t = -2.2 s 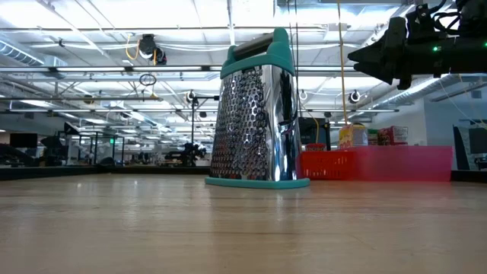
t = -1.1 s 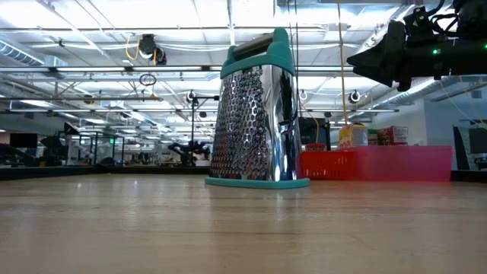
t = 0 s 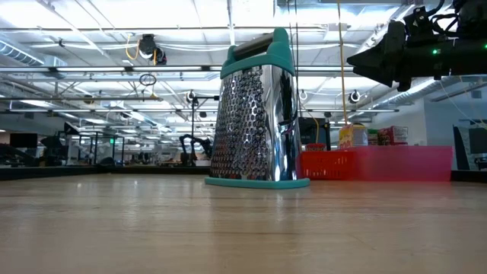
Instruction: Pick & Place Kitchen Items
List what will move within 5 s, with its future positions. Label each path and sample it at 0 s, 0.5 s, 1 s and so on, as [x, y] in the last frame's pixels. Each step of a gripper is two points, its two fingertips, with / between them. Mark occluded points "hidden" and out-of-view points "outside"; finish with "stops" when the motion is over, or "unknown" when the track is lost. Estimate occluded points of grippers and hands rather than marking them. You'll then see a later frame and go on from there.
blue Frosted Flakes cereal box: hidden hidden hidden hidden hidden hidden hidden hidden [149, 47] [313, 11] [325, 16]
robot's left gripper: outside outside outside outside outside outside outside outside outside [312, 0]/outside outside
robot's right gripper: [349, 66]/[354, 74] [349, 66]/[354, 74] [349, 66]/[354, 74] [349, 66]/[354, 74] [349, 66]/[354, 74] [349, 66]/[354, 74] [349, 66]/[354, 74] [349, 66]/[354, 74] [349, 65]/[354, 73] [350, 60]/[354, 74] [354, 31]/[350, 53]

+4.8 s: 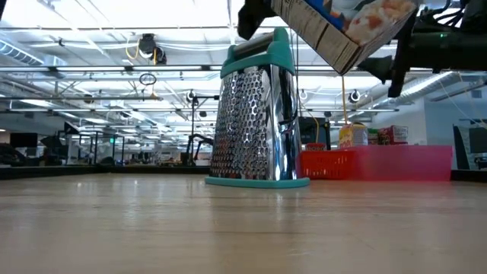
blue Frosted Flakes cereal box: [335, 14] [310, 18] [323, 21] [329, 24] [331, 27] [333, 31] [334, 34] [341, 43] [349, 50] [354, 46] [359, 53]
robot's left gripper: outside outside [324, 7]/outside [344, 8]/outside [349, 5]/outside [347, 7]/outside [348, 5]/outside [350, 3]/outside [358, 14]/outside [354, 15]/outside outside
robot's right gripper: [351, 48]/[351, 66] outside/[362, 19] outside/[353, 9] [365, 8]/[348, 27] [354, 23]/[340, 38] [356, 17]/[343, 32] [365, 21]/[348, 40] [371, 21]/[348, 44] [360, 27]/[337, 50] [347, 32]/[339, 41] [353, 41]/[346, 48]

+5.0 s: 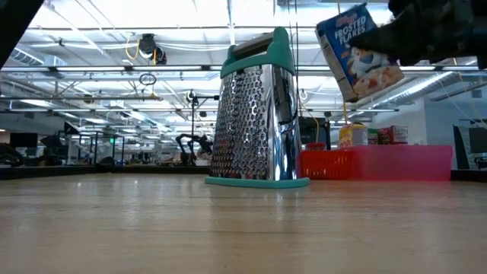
blue Frosted Flakes cereal box: [359, 53] [374, 75] [388, 97] [393, 102] [398, 120] [398, 133] [394, 139] [391, 143] [390, 146] [388, 148] [387, 149]
robot's right gripper: [353, 41]/[346, 48] [355, 68]/[356, 71] [374, 90]/[380, 90] [386, 107]/[392, 107] [384, 114]/[391, 116] [400, 132]/[409, 133] [391, 130]/[401, 131] [385, 129]/[402, 130] [374, 115]/[392, 116] [365, 91]/[381, 95] [365, 86]/[380, 91]

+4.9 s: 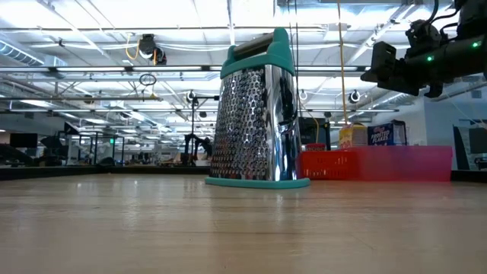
robot's right gripper: [365, 86]/[380, 91] [365, 86]/[380, 91] [365, 87]/[380, 92] [365, 89]/[380, 93] [365, 89]/[380, 93] [365, 89]/[380, 93] [365, 89]/[380, 93] [365, 89]/[380, 93] [365, 89]/[380, 93] [364, 89]/[380, 93] [346, 61]/[352, 71]

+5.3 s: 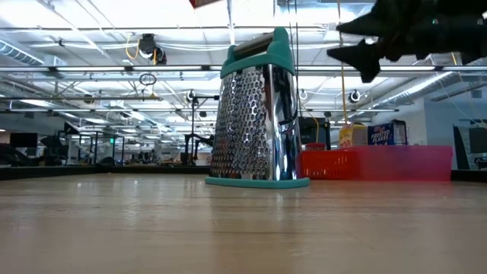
red Froot Loops cereal box: [204, 0] [239, 6] [275, 11] [304, 11] [317, 5] [326, 3] [326, 3] [331, 0] [338, 5] [346, 17] [375, 62]
robot's right gripper: [337, 34]/[329, 55] [338, 1]/[322, 30] outside/[313, 20] outside/[315, 5] outside/[315, 4] outside outside outside outside/[324, 8] [344, 16]/[344, 25] [365, 59]/[376, 61]

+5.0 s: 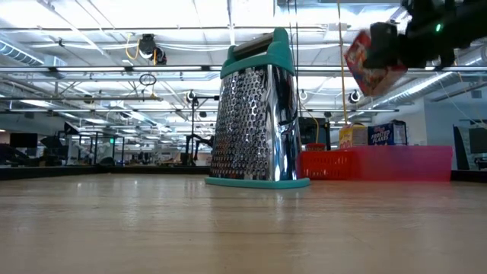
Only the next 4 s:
red Froot Loops cereal box: [375, 62] [382, 107] [373, 117] [370, 129] [373, 149] stops
robot's left gripper: outside outside outside [169, 1]/outside stops
robot's right gripper: [365, 59]/[376, 61] [372, 104]/[384, 107] [360, 115]/[372, 117] [357, 116]/[370, 119] [355, 117]/[372, 118] [353, 116]/[373, 118] [352, 109]/[371, 110] stops

